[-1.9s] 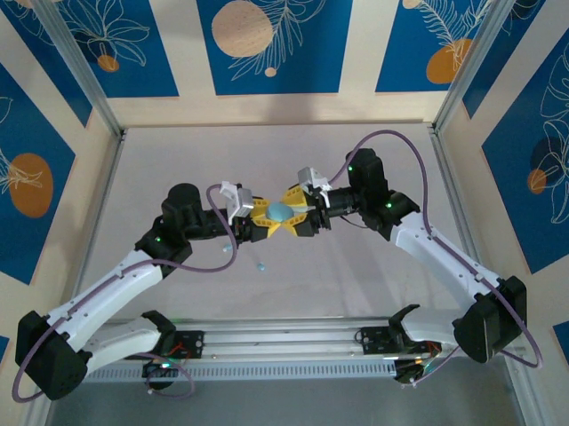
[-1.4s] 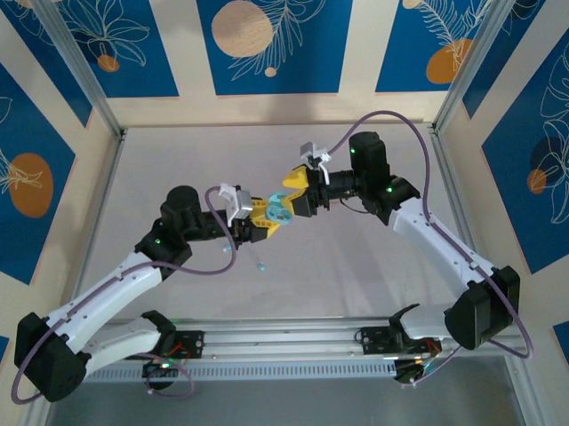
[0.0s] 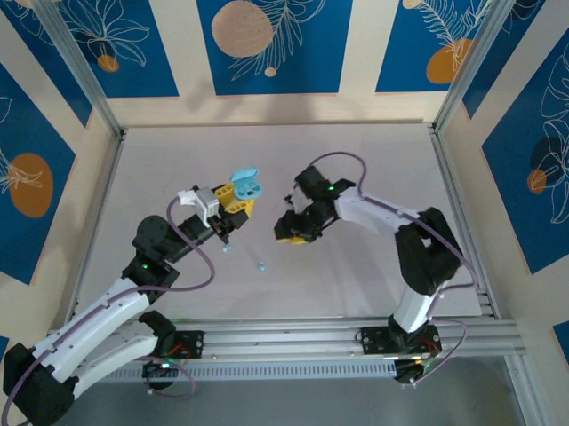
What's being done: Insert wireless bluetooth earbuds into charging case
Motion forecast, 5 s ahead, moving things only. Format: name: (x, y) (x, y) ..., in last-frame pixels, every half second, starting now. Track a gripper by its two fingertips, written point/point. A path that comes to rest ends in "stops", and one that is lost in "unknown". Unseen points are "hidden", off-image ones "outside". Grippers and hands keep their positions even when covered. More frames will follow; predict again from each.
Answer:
blue earbud charging case: (246, 185) (233, 183) stops
small blue earbud: (228, 248) (228, 248) (228, 248) (228, 248) (229, 249) (236, 254) (252, 262) stops
robot's left gripper: (242, 188)/(250, 196) (229, 186)/(237, 195) stops
robot's right gripper: (284, 234)/(297, 235) (242, 235)/(251, 234) (232, 240)/(243, 239) (228, 238)/(240, 237) (231, 238)/(241, 236) (239, 243)/(250, 239) (253, 253)/(264, 247) (252, 249)/(263, 244) (252, 251)/(262, 249) stops

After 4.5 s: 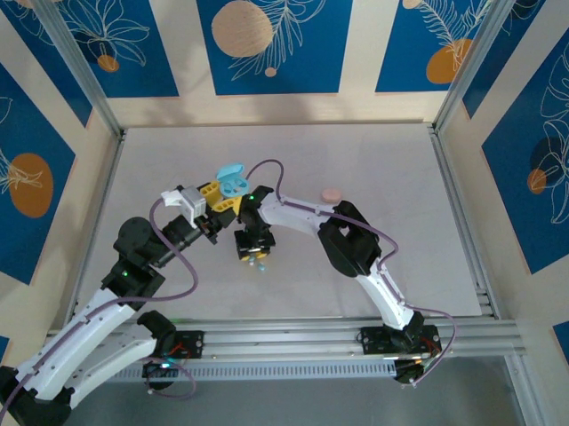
blue earbud charging case: (233, 181) (233, 181) (233, 181) (233, 181) (234, 181) (237, 180) (249, 185) (262, 191) (269, 195) stops
small blue earbud: (252, 262) (251, 262) (250, 263) (250, 264) (257, 255) (274, 228) (286, 213) (294, 203) (291, 201) (266, 202) (264, 201)
robot's left gripper: (227, 185)/(236, 194) (227, 185)/(236, 194) (228, 185)/(236, 194) (228, 185)/(236, 194) (227, 185)/(236, 194) (231, 185)/(239, 193) (244, 187)/(252, 195) (258, 193)/(264, 202) (264, 197)/(270, 206) stops
robot's right gripper: (252, 252)/(262, 249) (249, 252)/(259, 250) (248, 253)/(255, 250) (249, 253)/(255, 250) (252, 252)/(257, 250) (271, 217)/(276, 218) (291, 197)/(293, 199) (294, 190)/(296, 192) (289, 187)/(291, 189) (267, 186)/(270, 187) (265, 184)/(269, 185)

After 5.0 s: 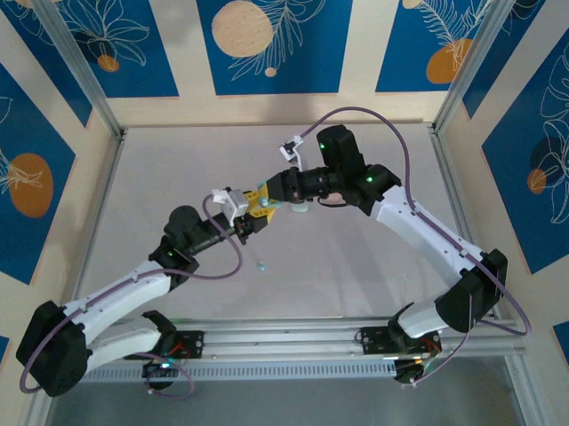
blue earbud charging case: (270, 196) (269, 194) (269, 193) (269, 193) (269, 192) (269, 192) (269, 192) (266, 189) (263, 187) (250, 184) (238, 182)
small blue earbud: (264, 201) (265, 200) (264, 201) (264, 200) (264, 199) (264, 198) (265, 198) (262, 195) (258, 193) (246, 191) (235, 190)
robot's left gripper: (267, 197)/(273, 205) (266, 196)/(272, 204) (267, 196)/(272, 204) (266, 196)/(272, 204) (266, 195)/(272, 203) (267, 195)/(273, 203) (267, 195)/(273, 203) (267, 195)/(272, 203) (262, 192)/(269, 200) (239, 186)/(247, 194) (231, 186)/(240, 194)
robot's right gripper: (265, 184)/(269, 185) (266, 181)/(270, 182) (264, 184)/(269, 184) (266, 182)/(271, 182) (266, 181)/(273, 181) (267, 182)/(274, 182) (272, 183)/(278, 184) (270, 185)/(278, 185) (286, 179)/(298, 178) (313, 212)/(323, 216) (263, 261)/(277, 258)

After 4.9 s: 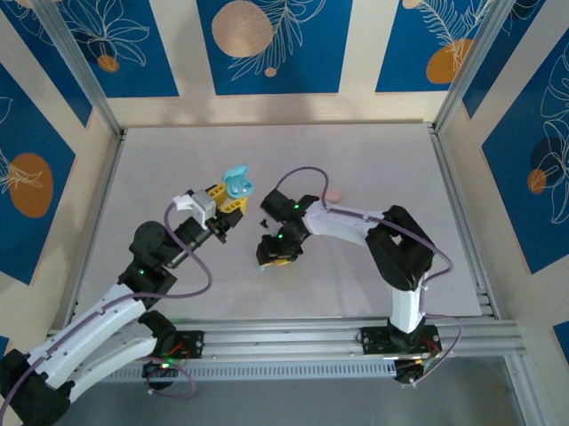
small blue earbud: (261, 266) (263, 264) (266, 262) (267, 261) (266, 261) (266, 261) (264, 260) (263, 260) (262, 259) (261, 258) (276, 254)
robot's right gripper: (269, 257)/(282, 256) (261, 263)/(274, 257) (272, 260)/(284, 253) (285, 251)/(296, 247) (268, 250)/(278, 250) (267, 252)/(277, 253) (265, 252)/(273, 253) (265, 252)/(273, 253) (263, 251)/(270, 251) (262, 250)/(268, 250) (278, 244)/(284, 244)

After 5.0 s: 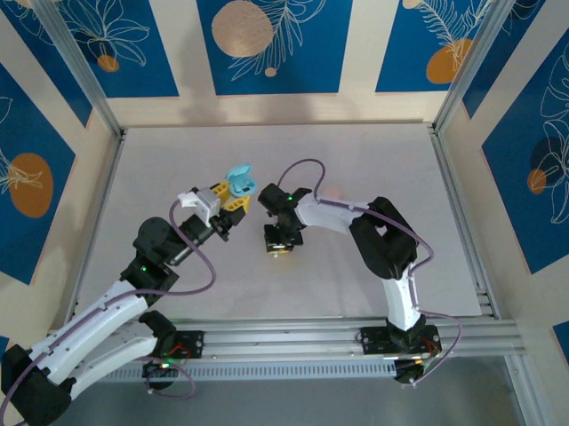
blue earbud charging case: (241, 181) (248, 182) (264, 192) (271, 196) (272, 197) stops
small blue earbud: (237, 189) (244, 189) (260, 197) (266, 201) (267, 201) (268, 202) stops
small blue earbud: (276, 254) (296, 237) hidden (290, 204) (287, 204) (284, 205) stops
robot's left gripper: (236, 185)/(245, 193) (244, 186)/(252, 194) (260, 195)/(267, 202) (266, 198)/(273, 206) (269, 201)/(275, 209) stops
robot's right gripper: (279, 244)/(284, 244) (300, 227)/(306, 227) (313, 197)/(319, 198) (295, 188)/(301, 189) (290, 187)/(296, 188) (288, 188)/(294, 189) (288, 188)/(294, 189) (287, 189)/(293, 189) (284, 190)/(292, 190) (284, 190)/(295, 190) (310, 177)/(323, 181)

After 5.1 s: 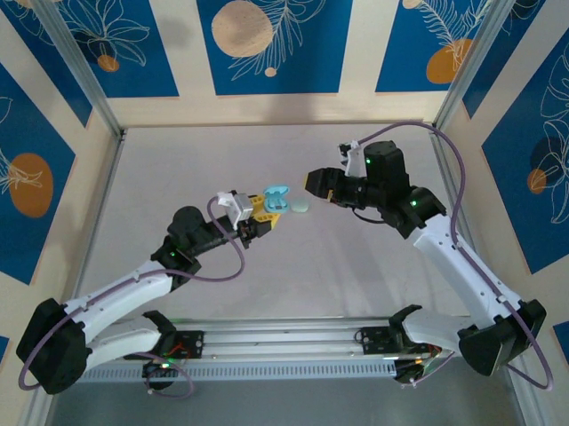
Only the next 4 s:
blue earbud charging case: (276, 200) (278, 198) (280, 197) (282, 195) (282, 194) (286, 192) (291, 190) (295, 198) (298, 223)
robot's left gripper: (272, 202)/(278, 210) (280, 206)/(284, 215) (279, 204)/(284, 213) (277, 193)/(282, 202) (279, 190)/(284, 199) (280, 192)/(285, 201) (278, 189)/(288, 207) (259, 184)/(278, 203) (241, 182)/(264, 193)
robot's right gripper: (311, 175)/(324, 180) (292, 175)/(305, 183) (287, 181)/(300, 188) (304, 182)/(312, 191) (295, 179)/(300, 189) (284, 183)/(288, 190) (288, 181)/(290, 185) (315, 178)/(318, 181) (310, 216)/(316, 220)

